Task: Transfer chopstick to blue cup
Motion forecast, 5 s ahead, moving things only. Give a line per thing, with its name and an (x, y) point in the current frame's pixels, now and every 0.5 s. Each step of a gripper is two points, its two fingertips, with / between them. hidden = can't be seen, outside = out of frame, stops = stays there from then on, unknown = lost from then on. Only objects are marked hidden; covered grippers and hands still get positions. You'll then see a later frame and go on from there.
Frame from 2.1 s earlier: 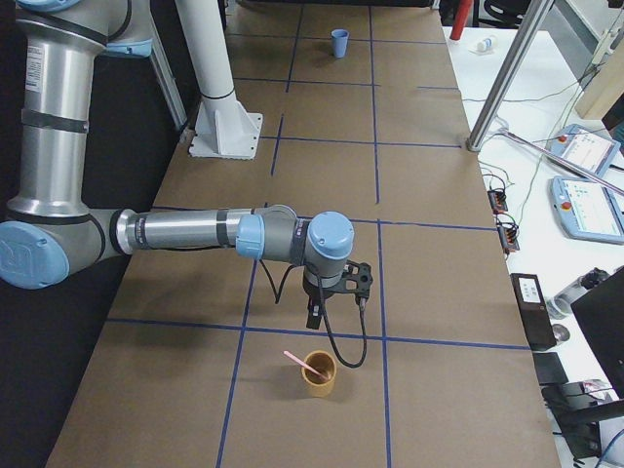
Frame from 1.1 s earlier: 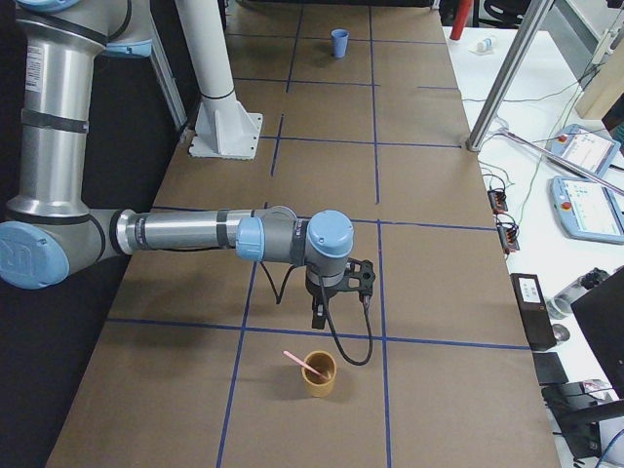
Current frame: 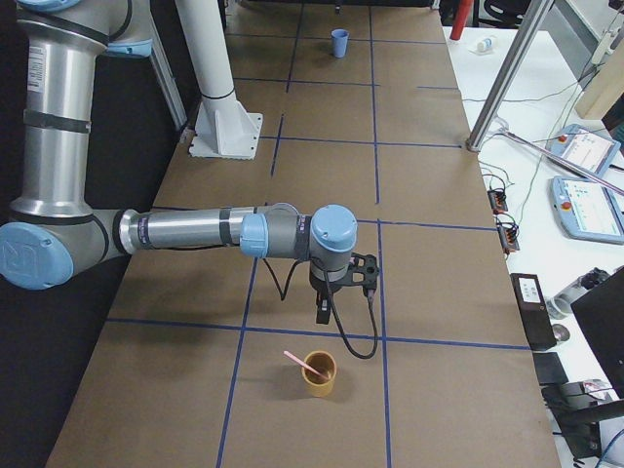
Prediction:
blue cup: (339, 43) (339, 43) (339, 43) (340, 62) (340, 89) (340, 111) (337, 118) (333, 125) stops
robot's left gripper: (337, 8)/(336, 15) (340, 21)/(339, 29) (341, 30)/(340, 37) (342, 40)/(342, 41) (349, 66)/(350, 66) (337, 106)/(337, 106) (332, 117)/(332, 118) (328, 120)/(329, 121) (330, 110)/(333, 115) (334, 70)/(340, 76) (336, 59)/(343, 64)
robot's right gripper: (325, 284)/(322, 318) (325, 281)/(323, 314) (325, 279)/(323, 313) (325, 279)/(323, 312) (325, 278)/(323, 311) (326, 277)/(324, 310) (326, 276)/(324, 309) (326, 275)/(324, 308) (326, 275)/(324, 308) (322, 291)/(321, 325) (301, 329)/(298, 367)

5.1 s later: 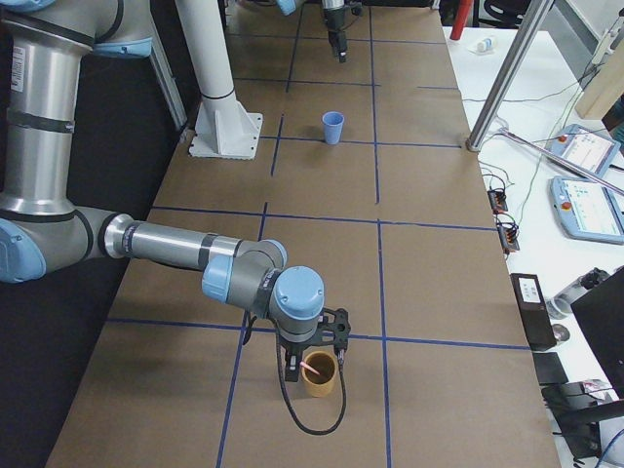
pink chopstick: (306, 366) (306, 366) (306, 366) (306, 366) (306, 367) (306, 368) (307, 366) (313, 333) (320, 300) (332, 250) (354, 180)
tan cup: (319, 373) (319, 373) (319, 373) (319, 373) (319, 373) (319, 373) (319, 373) (327, 372) (334, 371) stops
robot's right gripper: (297, 332)/(294, 370) (287, 341)/(281, 377) (289, 346)/(285, 381) (289, 352)/(285, 385) (293, 354)/(290, 380) (295, 353)/(293, 377) (297, 362)/(296, 365) (307, 344)/(306, 348) (304, 300)/(303, 304) (311, 235)/(310, 238) (344, 168)/(343, 171)

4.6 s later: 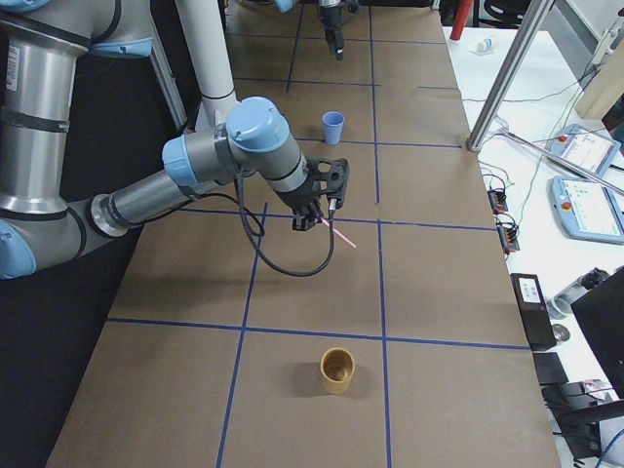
pink chopstick: (336, 232) (356, 167) (349, 143) (342, 118) (335, 96) (334, 104) (333, 108) hidden hidden hidden (334, 122)
robot's left gripper: (333, 56)/(339, 61) (333, 57)/(340, 62) (334, 57)/(340, 62) (335, 56)/(341, 62) (335, 57)/(341, 62) (335, 57)/(341, 62) (335, 56)/(341, 62) (333, 42)/(336, 49) (332, 25)/(331, 35) (339, 6)/(335, 15) outside/(343, 5)
robot's right gripper: (320, 217)/(319, 221) (349, 146)/(347, 148) (343, 88)/(341, 90) (331, 78)/(330, 80) (335, 82)/(333, 84) (334, 92)/(333, 93) (336, 92)/(331, 98) (358, 97)/(340, 115) (379, 144)/(359, 167) (364, 215)/(355, 246) (337, 264)/(340, 299)

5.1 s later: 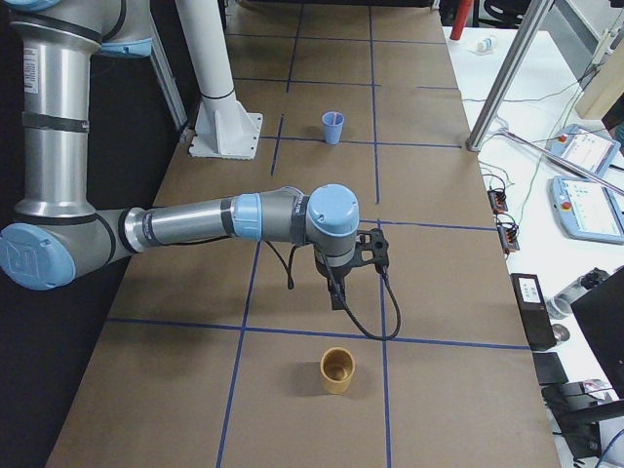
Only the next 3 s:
robot's right gripper: (331, 268)/(336, 303) (312, 279)/(319, 315) (312, 284)/(319, 320) (312, 290)/(318, 326) (312, 292)/(318, 327) (313, 298)/(320, 334) (317, 304)/(325, 339)

